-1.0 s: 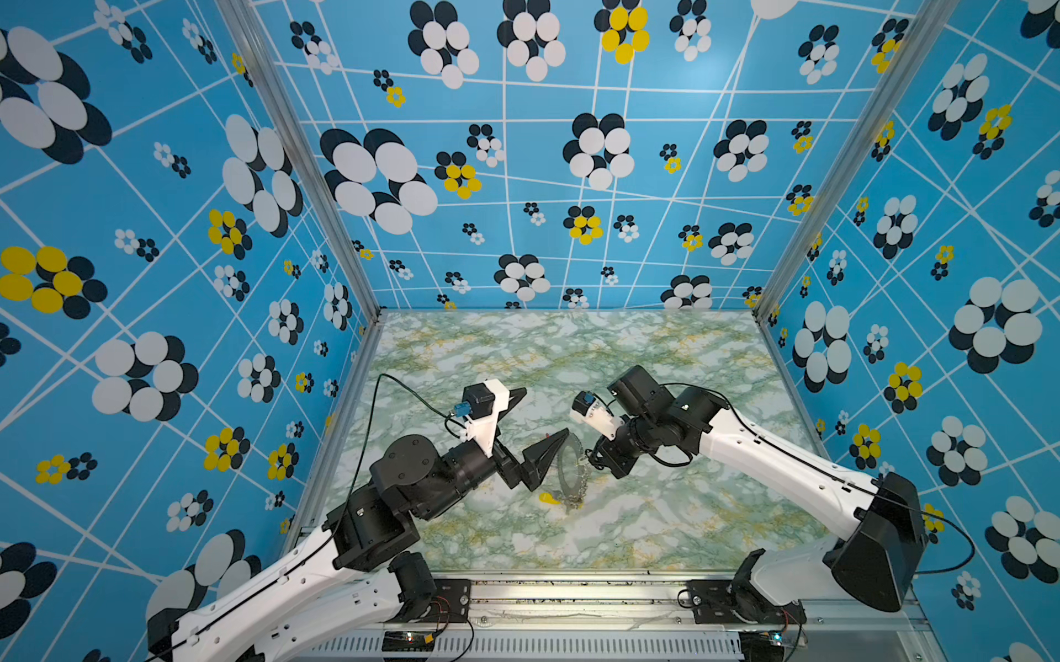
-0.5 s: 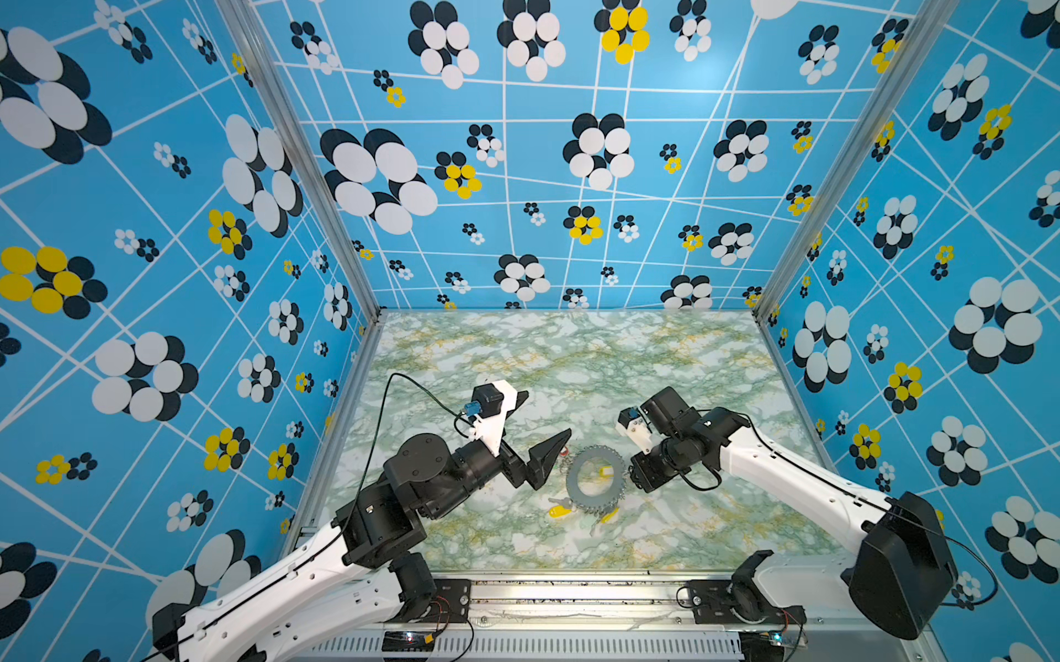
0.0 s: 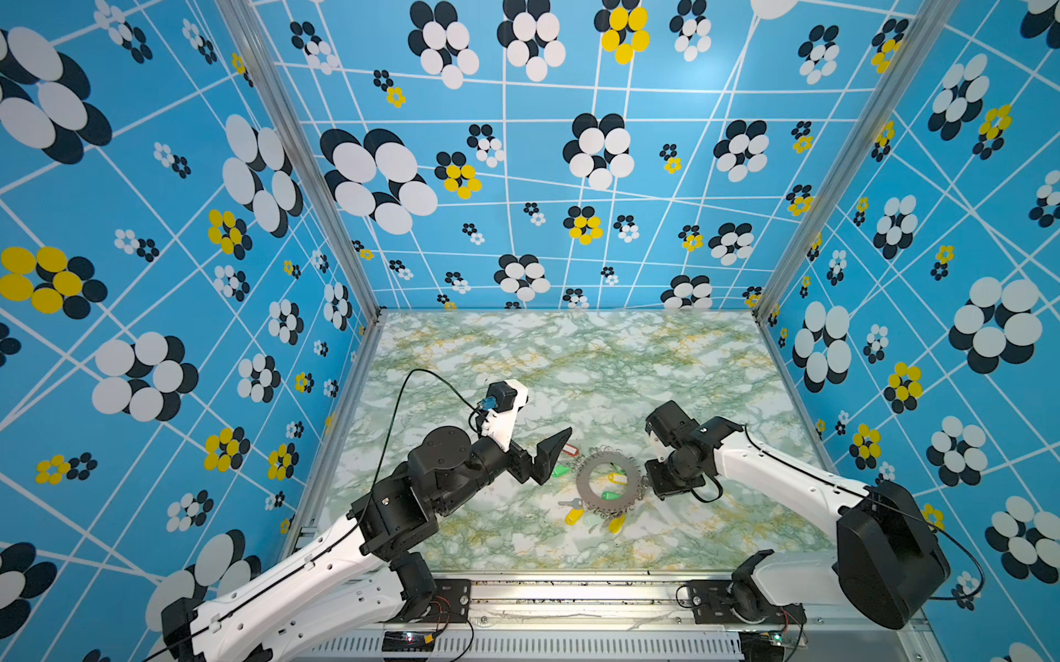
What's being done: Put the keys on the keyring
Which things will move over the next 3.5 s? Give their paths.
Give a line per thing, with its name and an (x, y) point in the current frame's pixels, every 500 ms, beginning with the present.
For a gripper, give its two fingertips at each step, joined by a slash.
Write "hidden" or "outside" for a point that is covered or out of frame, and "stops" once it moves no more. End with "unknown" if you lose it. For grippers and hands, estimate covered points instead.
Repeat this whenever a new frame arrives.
robot's left gripper: (529, 399)/(570, 430) (511, 393)/(555, 414) (465, 398)/(509, 412) (429, 393)/(472, 397) (427, 387)/(470, 392) (425, 393)/(465, 395) (421, 395)/(462, 395) unknown
robot's right gripper: (655, 489)/(661, 488) (667, 466)/(691, 464) (680, 404)/(716, 406) (690, 408)/(727, 410) (686, 396)/(724, 398) (687, 398)/(728, 401) (694, 397)/(736, 403) unknown

